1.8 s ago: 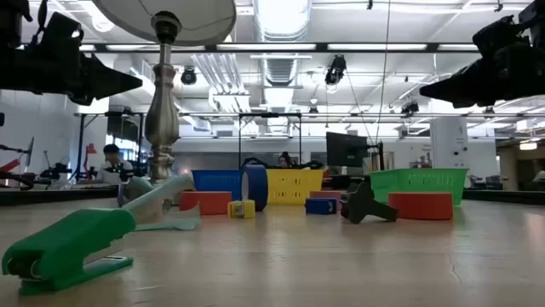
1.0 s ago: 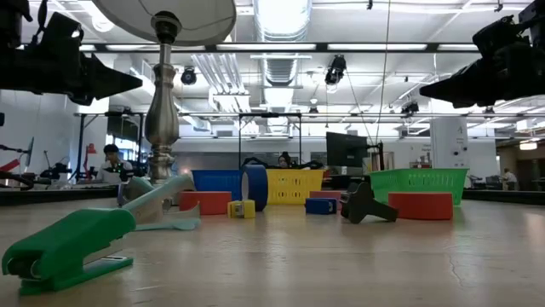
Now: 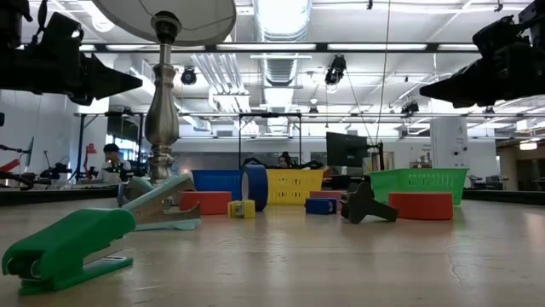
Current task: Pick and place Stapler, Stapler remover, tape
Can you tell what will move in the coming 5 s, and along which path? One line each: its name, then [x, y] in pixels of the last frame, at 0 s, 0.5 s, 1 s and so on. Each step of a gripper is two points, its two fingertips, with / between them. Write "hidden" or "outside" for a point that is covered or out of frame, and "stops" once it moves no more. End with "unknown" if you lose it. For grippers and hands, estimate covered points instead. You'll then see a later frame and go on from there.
robot's left gripper: [140, 89]/[140, 89] [140, 89]/[140, 89] [140, 89]/[140, 89] [140, 89]/[140, 89] [140, 89]/[140, 89] [140, 89]/[140, 89] [140, 89]/[140, 89] [140, 89]/[140, 89] [140, 88]/[140, 87] [134, 72]/[133, 71] [121, 26]/[121, 26]

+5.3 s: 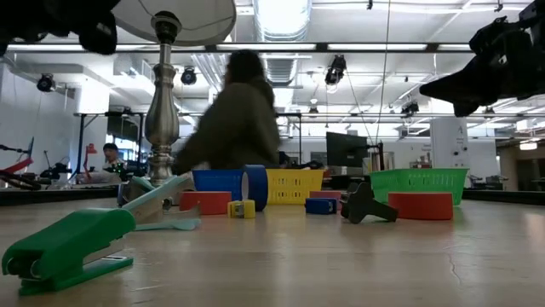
robot's left gripper: [127, 4]/[127, 4] [157, 13]/[151, 9] [202, 56]/[193, 53] [252, 88]/[253, 85] [277, 122]/[290, 113] [276, 130]/[291, 120] [260, 156]/[278, 146] [246, 184]/[265, 178] [241, 195]/[260, 190] [238, 197]/[258, 192] [237, 198]/[257, 193]
robot's right gripper: [420, 91]/[420, 91] [417, 62]/[417, 62] [413, 48]/[413, 48] [400, 73]/[400, 73] [393, 74]/[393, 74] [377, 75]/[377, 75] [362, 88]/[362, 89] [361, 93]/[361, 93] [363, 96]/[363, 96] [362, 94]/[362, 94] [366, 98]/[366, 98]

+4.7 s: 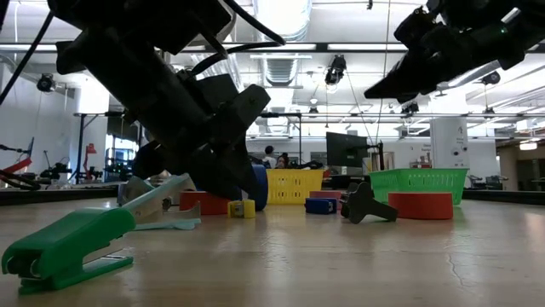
small yellow stapler: [241, 209] [227, 208] [213, 206] [208, 206] [209, 206] [209, 206] [209, 206] [209, 206] [207, 207] [257, 147] [260, 140]
light teal and metal stapler: [158, 205] [158, 205] [158, 205] [158, 205] [158, 205] [158, 205] [158, 205] [158, 205] [146, 206] stops
robot's left gripper: [238, 197]/[258, 192] [232, 204]/[251, 199] [226, 221]/[242, 218] [242, 214]/[243, 213] [243, 211]/[244, 211] [245, 210]/[245, 210] [284, 161]/[284, 161] [221, 193]/[228, 197] [207, 218]/[212, 220] [272, 147]/[277, 148] [257, 135]/[263, 136]
robot's right gripper: [365, 98]/[365, 98] [366, 98]/[366, 98] [364, 93]/[364, 93] [363, 95]/[363, 95] [363, 96]/[362, 98] [363, 97]/[361, 100] [362, 114]/[360, 118] [362, 125]/[361, 130] stops

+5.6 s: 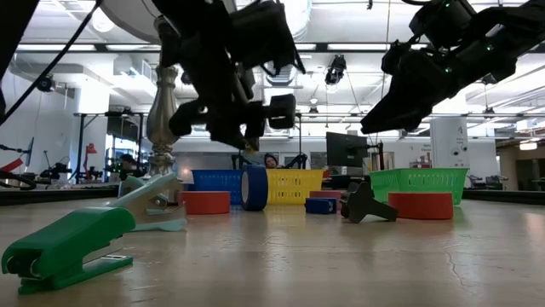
small yellow stapler: [250, 148] [247, 157] [248, 159] [247, 160] [244, 162] hidden hidden hidden hidden hidden hidden
robot's left gripper: [247, 147]/[255, 147] [246, 157]/[256, 157] [242, 165]/[260, 164] [243, 164]/[256, 163] [239, 163]/[258, 163] [240, 159]/[258, 159] [243, 159]/[257, 162] [253, 153]/[266, 156] [272, 160]/[282, 161] [276, 172]/[283, 165] [188, 123]/[195, 91]
robot's right gripper: [361, 126]/[362, 133] [362, 128]/[361, 133] [360, 124]/[359, 128] [356, 119]/[355, 123] [355, 117]/[353, 120] [343, 97]/[341, 102] [306, 106]/[307, 106] [310, 128]/[310, 127] [346, 112]/[345, 113] [358, 115]/[356, 117] [359, 113]/[357, 115]

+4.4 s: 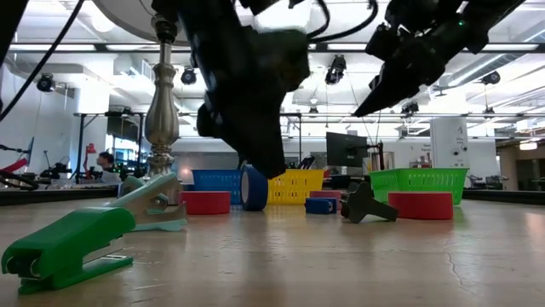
green stapler: [69, 250] [69, 250] [69, 250] [69, 250] [69, 250] [69, 250] [69, 253] [80, 246] [138, 195] [195, 143] [244, 102]
robot's left gripper: [273, 177]/[280, 173] [205, 145]/[210, 120] [120, 146]/[134, 120] [135, 182]/[153, 167] [114, 203]/[130, 191] [100, 209]/[115, 197] [94, 219]/[146, 183] [74, 275]/[125, 255] [80, 272]/[96, 268] [207, 162]/[219, 156] [247, 100]/[256, 101]
robot's right gripper: [358, 114]/[357, 116] [359, 114]/[357, 116] [359, 112]/[356, 113] [354, 105]/[351, 106] [354, 105]/[351, 106] [353, 105]/[351, 106] [353, 104]/[350, 105] [351, 102]/[348, 103] [351, 102]/[348, 103] [351, 103]/[349, 104] [357, 113]/[354, 114]

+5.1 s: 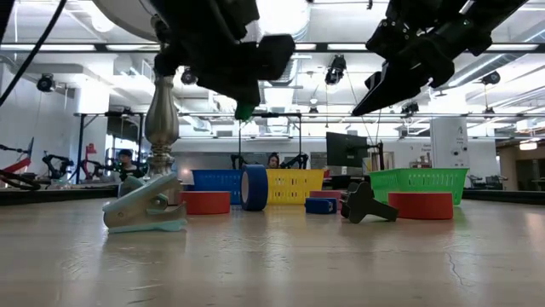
green stapler: [245, 102] [244, 130] [237, 152] hidden hidden hidden hidden hidden hidden hidden hidden
robot's left gripper: [247, 99]/[256, 100] [243, 127]/[252, 129] [235, 148]/[244, 150] [233, 157]/[248, 159] [260, 134]/[273, 136] [308, 123]/[321, 122] [303, 154]/[312, 160] [318, 164]/[325, 173] [322, 190]/[327, 200] [320, 209]/[326, 219] [318, 211]/[321, 214]

